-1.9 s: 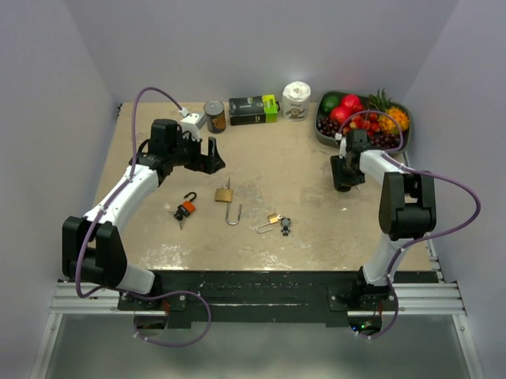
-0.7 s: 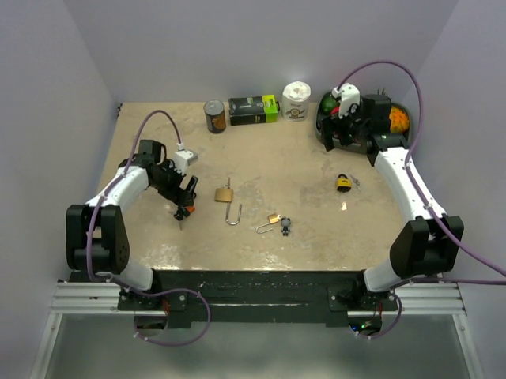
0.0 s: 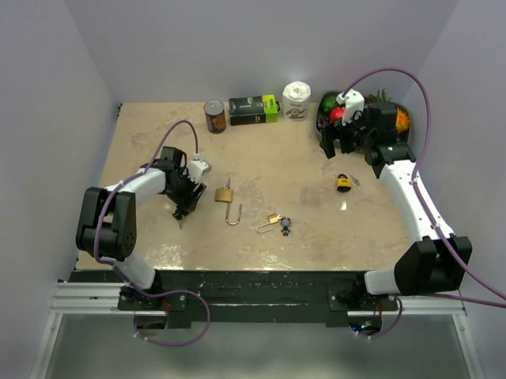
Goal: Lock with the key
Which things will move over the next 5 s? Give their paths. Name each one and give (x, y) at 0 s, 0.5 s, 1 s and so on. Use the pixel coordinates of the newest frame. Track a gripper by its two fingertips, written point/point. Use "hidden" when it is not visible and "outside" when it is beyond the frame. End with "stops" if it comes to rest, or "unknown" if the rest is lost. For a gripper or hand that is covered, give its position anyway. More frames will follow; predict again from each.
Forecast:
orange padlock: hidden hidden (227, 157) (231, 150) (236, 143) (239, 141) (246, 141) (258, 152) (256, 177) (256, 187) (257, 190)
black-headed keys: (179, 216) (185, 213) (219, 183) (233, 166) (238, 160) (241, 162) (254, 162) (276, 166) (279, 188) (276, 199) (275, 203)
robot's left gripper: (181, 199)/(193, 209) (187, 201)/(197, 206) (213, 160)/(223, 157) (229, 149)/(238, 142) (233, 144)/(240, 136) (234, 143)/(240, 134) (211, 142)/(223, 123) (202, 149)/(216, 164) (240, 165)/(241, 185) (246, 180)/(246, 191) (246, 190)/(246, 194)
robot's right gripper: (322, 144)/(346, 131) (314, 145)/(337, 135) (278, 148)/(300, 145) (243, 150)/(261, 146) (234, 148)/(249, 144) (236, 143)/(240, 142) (246, 143)/(251, 142) (259, 158)/(262, 155) (260, 182)/(262, 178) (261, 190)/(262, 186) (260, 194)/(260, 189)

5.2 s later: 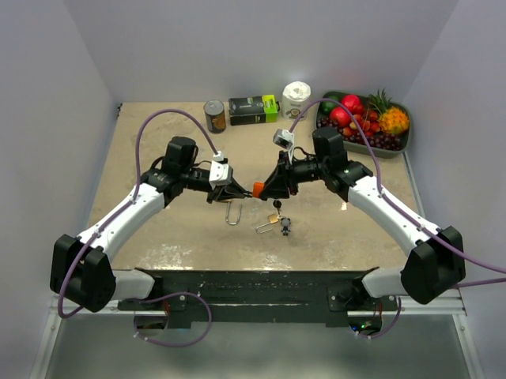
black-headed keys: (277, 204) (277, 203) (275, 198) hidden hidden (275, 205) (273, 207) (273, 206) hidden hidden (262, 201)
robot's right gripper: (259, 194)/(260, 190) (259, 197)/(262, 184) (269, 192)/(277, 173) (266, 211)/(266, 188) (263, 199)/(263, 193) (263, 200)/(263, 193) (262, 203)/(263, 197) (264, 201)/(266, 195) (262, 202)/(263, 196) (261, 202)/(262, 196) (260, 198)/(262, 184)

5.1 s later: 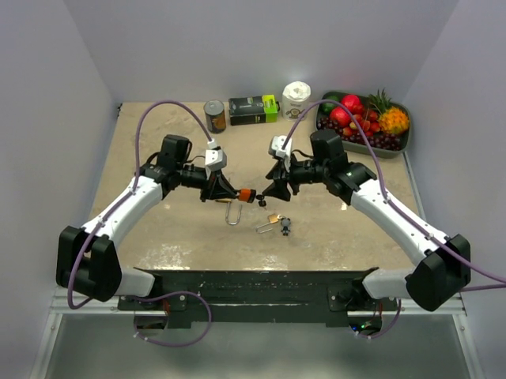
black-headed keys: (262, 201) (261, 203) (262, 202) (280, 197) (296, 196) (312, 195) (321, 193) (323, 188) (324, 188) hidden hidden
robot's left gripper: (237, 194)/(237, 195) (237, 193)/(237, 195) (238, 193)/(238, 194) (234, 190)/(235, 191) (233, 186)/(233, 187) (232, 187)/(232, 188) (231, 187)/(232, 188) (231, 186)/(231, 188) (235, 186)/(235, 187) (246, 192)/(247, 193) (248, 191)/(249, 191)
robot's right gripper: (262, 193)/(265, 178) (261, 197)/(263, 187) (261, 198)/(261, 197) (275, 194)/(275, 194) (296, 182)/(297, 182) (318, 182)/(318, 182) (323, 185)/(323, 185) (324, 178)/(325, 178) (306, 162)/(323, 152) (263, 188)/(268, 160) (255, 202)/(255, 180)

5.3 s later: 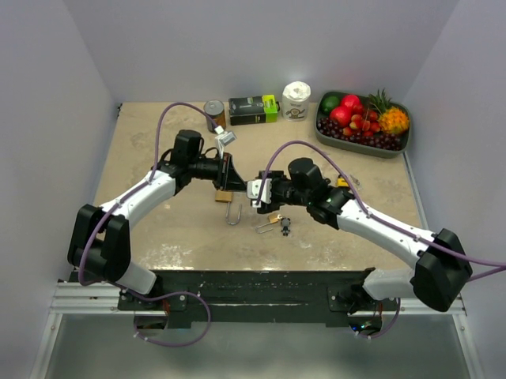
robot's left gripper: (249, 188)/(250, 188) (249, 186)/(250, 186) (232, 166)/(243, 173) (198, 142)/(220, 148) (200, 148)/(221, 154) (203, 152)/(224, 158) (205, 155)/(225, 162) (210, 163)/(227, 175) (212, 166)/(228, 178) stops
robot's right gripper: (255, 197)/(256, 178) (255, 191)/(255, 177) (266, 187)/(270, 175) (291, 179)/(301, 175) (294, 185)/(305, 183) (300, 184)/(310, 184) (291, 179)/(313, 178) (279, 201)/(286, 180) (275, 228)/(269, 210) stops

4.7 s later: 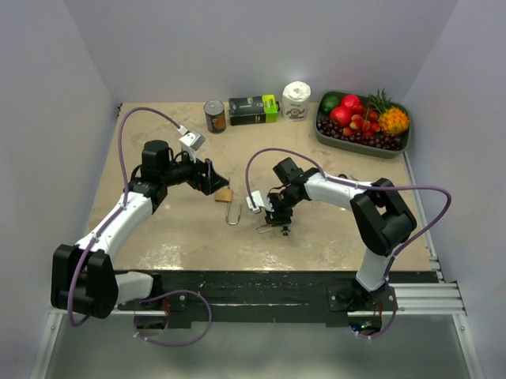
small brass padlock: (269, 223) (267, 223) (267, 221) (258, 208) (254, 208) (253, 209) (251, 209) (250, 210) (252, 208) (254, 203) (254, 201)
key with figurine keychain: (285, 225) (285, 225) (284, 224) (275, 215) (272, 214) (270, 214) (269, 216) (268, 216) (268, 215) hidden hidden
robot's left gripper: (211, 169)/(228, 181) (210, 168)/(227, 179) (206, 170)/(223, 179) (218, 188)/(227, 199) (233, 205)/(235, 219) (238, 204)/(239, 215) (243, 207)/(244, 213) (245, 211)/(245, 211) (242, 212)/(243, 212) (245, 202)/(245, 203) (246, 202)/(246, 202)
robot's right gripper: (272, 225)/(267, 212) (273, 223)/(270, 213) (273, 222)/(271, 215) (265, 207)/(264, 199) (261, 210)/(261, 202) (259, 210)/(259, 202) (258, 211)/(257, 204) (257, 211)/(256, 203) (257, 214)/(256, 191) (261, 219)/(259, 194) (260, 216)/(257, 197)

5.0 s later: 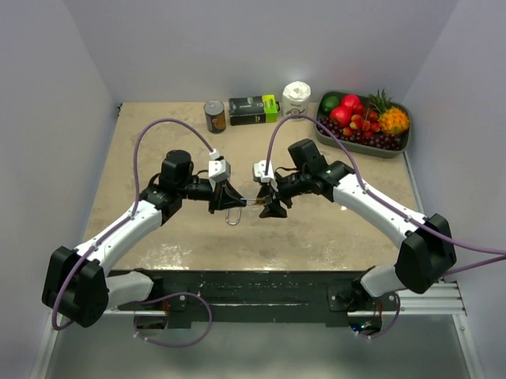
small brass padlock: (254, 201) (254, 200) (256, 197) (259, 196) (260, 203) (258, 200) (255, 197) (251, 193) (248, 190) stops
key with figurine keychain: hidden hidden hidden (270, 206) (272, 215) (269, 213) (264, 208) (259, 203) (261, 198) (256, 202) (255, 205)
robot's left gripper: (246, 202)/(246, 202) (247, 200)/(247, 201) (252, 199)/(252, 199) (256, 197)/(256, 197) (258, 204)/(258, 204) (259, 199)/(259, 200) (255, 197)/(255, 197) (242, 189)/(242, 189) stops
robot's right gripper: (260, 216)/(257, 198) (258, 208)/(257, 203) (258, 207)/(258, 202) (261, 204)/(260, 199) (261, 216)/(260, 211) (257, 210)/(257, 206) (257, 208)/(257, 203) (264, 202)/(265, 182) (261, 196)/(262, 189) (258, 193)/(258, 191) (260, 194)/(260, 194)

